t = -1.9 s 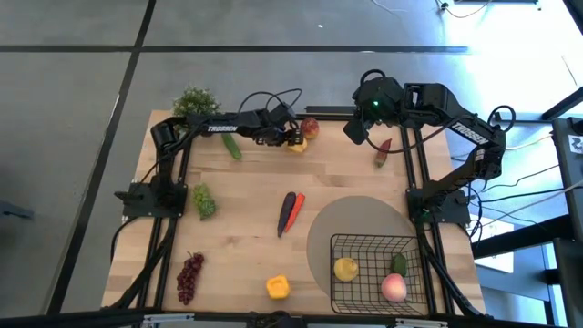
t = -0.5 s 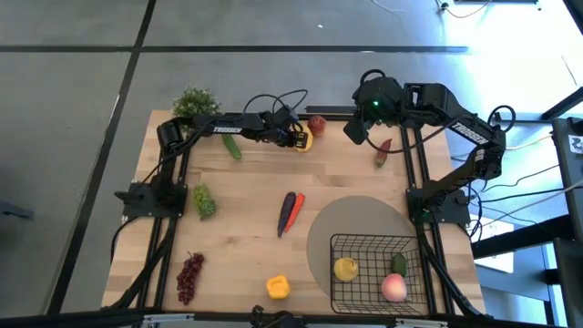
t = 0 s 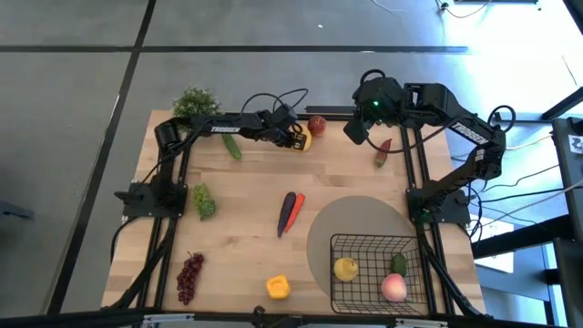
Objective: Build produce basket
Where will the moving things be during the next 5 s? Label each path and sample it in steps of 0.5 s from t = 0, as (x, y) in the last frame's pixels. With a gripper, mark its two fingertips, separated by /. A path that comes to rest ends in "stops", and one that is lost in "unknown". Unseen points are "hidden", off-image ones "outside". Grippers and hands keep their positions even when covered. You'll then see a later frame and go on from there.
yellow starfruit: (302, 138) (305, 153) (310, 167) (312, 172) (312, 172) (312, 172) (312, 172) (312, 172) (312, 171) (313, 172) (317, 174)
robot's left gripper: (294, 143)/(294, 143) (296, 156)/(296, 156) (295, 164)/(295, 164) (294, 165)/(294, 165) (283, 153)/(283, 153) (274, 153)/(274, 153) (262, 148)/(262, 148) (260, 147)/(260, 147) (256, 149)/(256, 149) (249, 145)/(249, 145) (246, 149)/(246, 149)
robot's right gripper: (353, 111)/(358, 105) (352, 112)/(358, 105) (355, 128)/(359, 121) (355, 143)/(356, 135) (337, 161)/(335, 154) (324, 171)/(321, 165) (315, 174)/(312, 169) (315, 175)/(313, 171) (315, 173)/(315, 173) stops

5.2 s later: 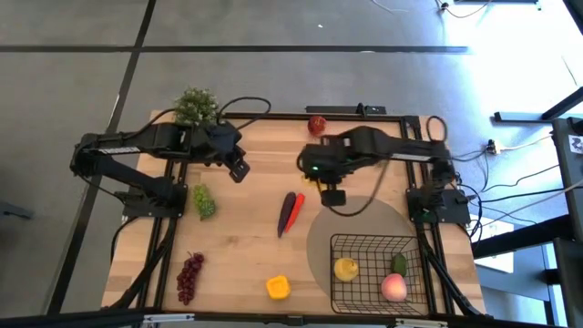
yellow starfruit: (318, 175) (353, 218) (383, 254) (378, 266) stops
robot's left gripper: (246, 153)/(246, 153) (247, 156)/(247, 156) (247, 158)/(247, 158) (247, 158)/(247, 158) (247, 159)/(247, 159) (247, 159)/(247, 159) (243, 166)/(243, 166) (231, 179)/(231, 179) (223, 200)/(223, 200) (216, 204)/(216, 204) (214, 209)/(214, 209)
robot's right gripper: (321, 178)/(321, 178) (358, 218)/(358, 217) (394, 255)/(394, 255) (378, 264)/(378, 264) (381, 263)/(381, 262) (375, 268)/(375, 262) (369, 262)/(370, 255) (348, 207)/(351, 200) (339, 186)/(342, 179) (339, 186)/(340, 180) (331, 195)/(332, 189)

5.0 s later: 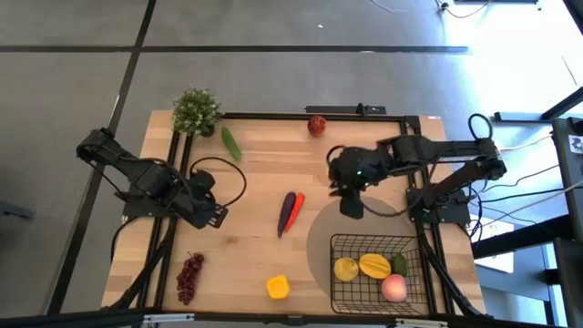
robot's left gripper: (214, 210)/(214, 210) (208, 210)/(208, 210) (206, 209)/(206, 209) (206, 208)/(206, 208) (206, 209)/(206, 209) (206, 208)/(206, 208) (219, 202)/(219, 202) (227, 212)/(227, 212) stops
robot's right gripper: (330, 198)/(330, 192) (304, 211)/(303, 206) (295, 208)/(293, 203) (300, 207)/(298, 202) (299, 206)/(297, 203) (295, 213)/(290, 202) (290, 230)/(284, 216) (287, 242)/(282, 226) (287, 248)/(285, 232) (278, 256)/(274, 239) (274, 277)/(270, 260)

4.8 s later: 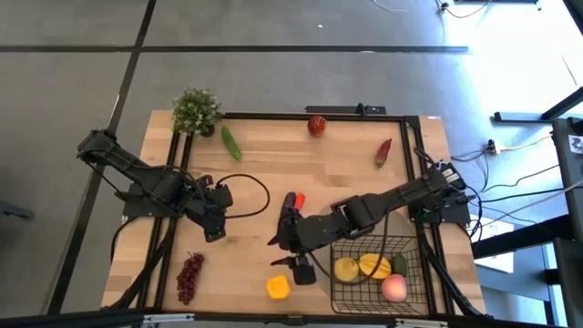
robot's right gripper: (272, 265)/(269, 247) (283, 293)/(275, 277) (287, 309)/(276, 288) (283, 296)/(272, 270) (284, 299)/(276, 274) (285, 300)/(276, 276) (285, 301)/(275, 277) (287, 302)/(277, 279) (286, 303)/(278, 284) (283, 300)/(276, 283) (277, 295)/(274, 278)

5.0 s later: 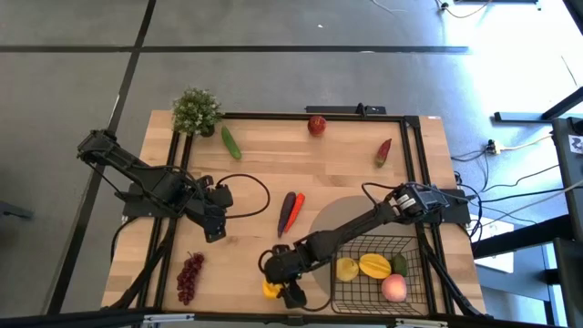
yellow bell pepper: (273, 287) (276, 272) (283, 254) (289, 236) (299, 226) (322, 248) (351, 268) (373, 281) (372, 284) stops
robot's left gripper: (227, 212)/(227, 212) (227, 212)/(227, 212) (227, 212)/(227, 212) (228, 212)/(228, 212) (229, 212)/(229, 212) (233, 208)/(233, 208) (249, 212)/(249, 212) (251, 209)/(251, 209) (252, 206)/(252, 206) (253, 207)/(253, 207) (257, 210)/(257, 210)
robot's right gripper: (277, 295)/(274, 278) (280, 288)/(278, 271) (288, 263)/(286, 246) (292, 247)/(293, 229) (304, 237)/(308, 219) (325, 261)/(335, 244) (343, 282)/(359, 273) (366, 287)/(384, 284) (364, 289)/(382, 285) (360, 291)/(379, 286) (360, 292)/(379, 288)

